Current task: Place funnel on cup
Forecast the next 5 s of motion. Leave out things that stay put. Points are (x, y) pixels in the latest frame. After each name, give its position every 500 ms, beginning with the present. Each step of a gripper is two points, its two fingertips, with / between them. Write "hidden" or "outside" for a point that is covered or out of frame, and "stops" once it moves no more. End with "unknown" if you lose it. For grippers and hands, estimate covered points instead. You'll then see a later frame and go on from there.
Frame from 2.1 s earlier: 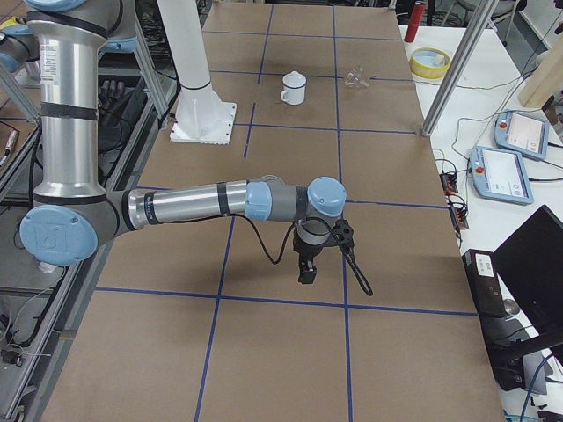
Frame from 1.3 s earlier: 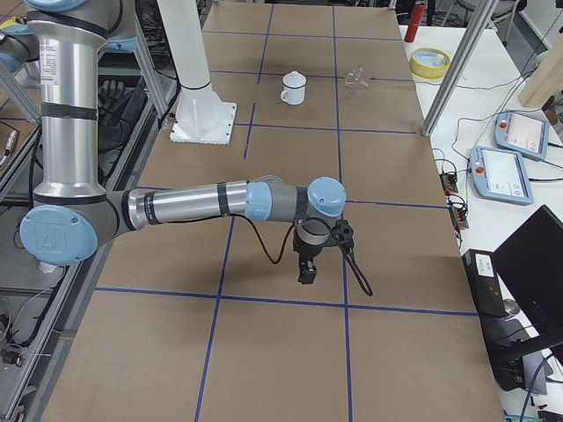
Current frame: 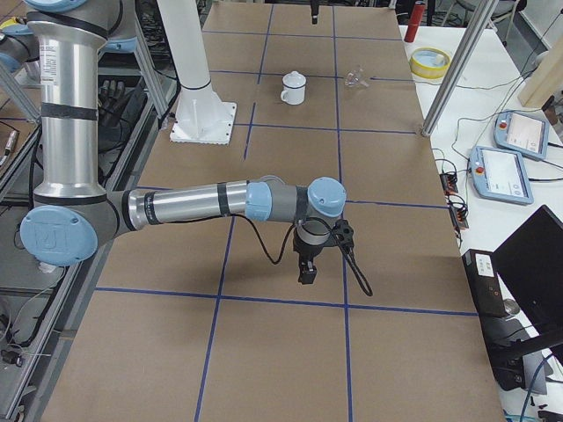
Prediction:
robot's left gripper: (312, 20)/(313, 27) (298, 48)/(300, 57) (299, 66)/(300, 75) (292, 72)/(293, 82) (292, 71)/(293, 80) (292, 73)/(293, 81) stops

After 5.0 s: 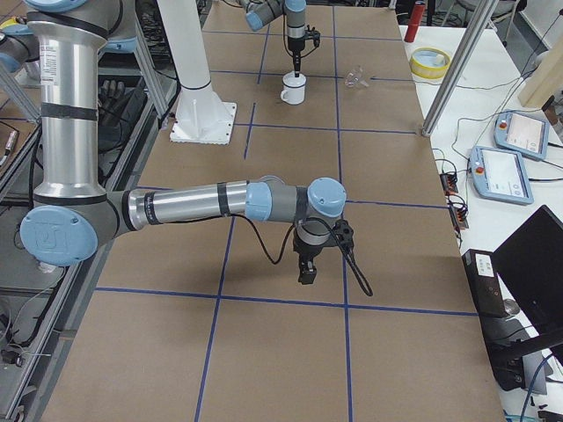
white cup lid: (295, 79) (302, 63) (308, 52) (307, 60) (305, 68) (305, 73) (305, 77) stops
robot's left gripper: (296, 75)/(296, 80) (298, 68)/(299, 72) (312, 42)/(312, 46) (314, 46)/(314, 49) (308, 64)/(309, 67) (306, 74)/(306, 77) (306, 73)/(306, 79) (310, 62)/(312, 70) (324, 51)/(333, 56) (344, 60)/(358, 60) (349, 71)/(363, 70)

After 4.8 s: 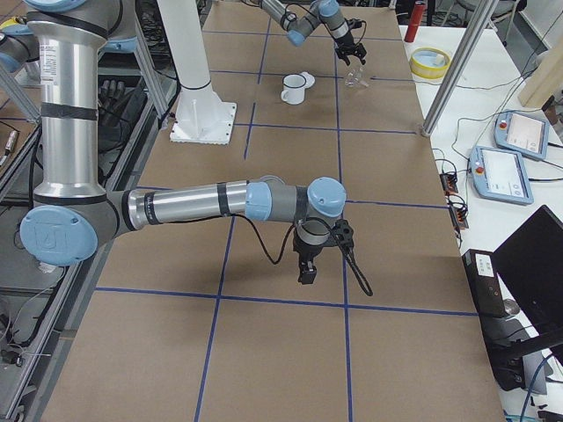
clear funnel: (355, 78) (355, 78) (355, 69) (354, 57) (349, 48) (321, 53) (293, 59) (289, 67) (291, 74) stops
robot's left gripper: (348, 67)/(362, 67) (352, 74)/(365, 74) (358, 78)/(363, 78) (363, 69)/(364, 69) (353, 42)/(354, 42) (323, 35)/(324, 36) (295, 61)/(295, 62) (294, 73)/(295, 74) (297, 74)/(299, 78) (296, 68)/(302, 81) (307, 54)/(313, 66)

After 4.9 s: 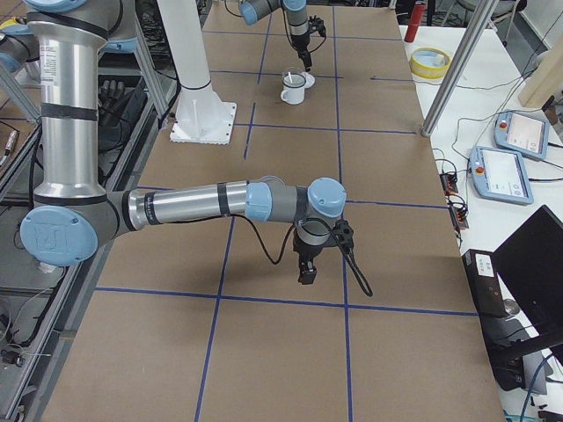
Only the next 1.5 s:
robot's left gripper: (301, 60)/(308, 72) (324, 27)/(329, 39) outside/(339, 6) outside

